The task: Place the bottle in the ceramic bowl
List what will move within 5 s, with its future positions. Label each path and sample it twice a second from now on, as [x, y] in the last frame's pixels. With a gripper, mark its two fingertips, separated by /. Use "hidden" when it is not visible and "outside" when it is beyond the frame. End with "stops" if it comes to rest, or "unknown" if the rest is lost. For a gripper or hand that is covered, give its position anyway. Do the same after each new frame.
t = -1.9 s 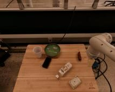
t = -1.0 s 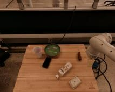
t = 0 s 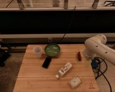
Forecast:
clear plastic bottle with white label: [64, 70] [64, 70] [64, 70] [64, 70] [64, 70] [64, 70] [64, 70] [64, 70] [65, 72] stops
robot's right gripper: [85, 68]/[81, 55] [82, 69]/[77, 56] [77, 70]/[71, 58] [74, 72]/[67, 61] [72, 74]/[64, 63] [72, 75]/[64, 66] [71, 76]/[63, 67] [71, 76]/[63, 67] [71, 77]/[63, 68] [70, 76]/[64, 69] [68, 74]/[65, 71]

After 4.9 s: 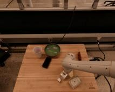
clear plastic bottle with white label: [66, 73] [65, 72] [65, 73] [66, 73] [66, 72] [66, 72] [66, 72] [66, 72] [65, 71] [66, 64] [65, 56]
robot's right gripper: [68, 74]/[65, 71] [68, 74]/[65, 70] [69, 75]/[65, 70] [68, 74]/[65, 71] [69, 75]/[65, 70] [69, 75]/[65, 70] [69, 75]/[65, 70] [69, 76]/[65, 69] [67, 72]/[67, 71] [67, 63]/[67, 63] [67, 57]/[66, 56]

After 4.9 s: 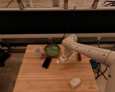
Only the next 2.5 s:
clear plastic bottle with white label: [66, 57] [63, 54] [59, 52] [55, 49] [53, 49] [52, 48]
robot's right gripper: [67, 58]/[67, 57] [63, 54]/[63, 53] [60, 52]/[60, 52] [56, 50]/[56, 49] [56, 51]/[53, 48] [57, 52]/[51, 45]

